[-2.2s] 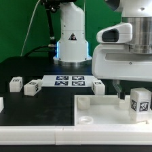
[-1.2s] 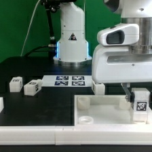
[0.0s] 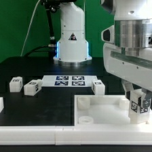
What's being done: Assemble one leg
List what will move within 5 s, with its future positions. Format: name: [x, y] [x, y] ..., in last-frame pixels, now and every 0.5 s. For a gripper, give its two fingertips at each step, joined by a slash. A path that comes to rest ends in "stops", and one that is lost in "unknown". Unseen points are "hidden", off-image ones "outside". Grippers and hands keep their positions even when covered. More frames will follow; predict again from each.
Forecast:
gripper: [133, 100]/[142, 105] [131, 97]/outside [127, 99]/outside [125, 101]/outside [127, 102]/outside [133, 101]/[148, 102] [130, 100]/[142, 104] [131, 99]/[139, 104] [124, 98]/[146, 107] [124, 100]/outside [124, 102]/outside

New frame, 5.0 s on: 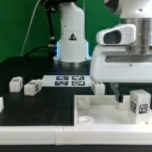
white tagged table leg: [139, 108] [135, 108] [133, 108] [135, 108] [137, 108] [138, 108] [138, 108] [138, 108] [138, 108] [137, 108] [136, 108]
white square tabletop: [109, 113] [107, 112] [105, 112] [107, 112] stops
gripper: [124, 102]/outside [120, 104]/[148, 102] [127, 103]/[142, 103] [128, 102]/[142, 104] [131, 100]/[140, 105] [127, 99]/[145, 107] [123, 99]/outside [125, 102]/outside [123, 104]/[151, 100] [128, 104]/[145, 102] [130, 102]/[145, 103]

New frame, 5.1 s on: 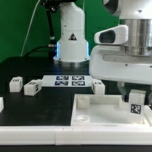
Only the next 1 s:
white tagged table leg: [136, 108] [122, 106] [122, 106]
white square tabletop: [108, 112] [99, 107] [98, 110]
gripper: [130, 102]/[145, 103] [120, 98]/[132, 103] [111, 96]/[127, 104]

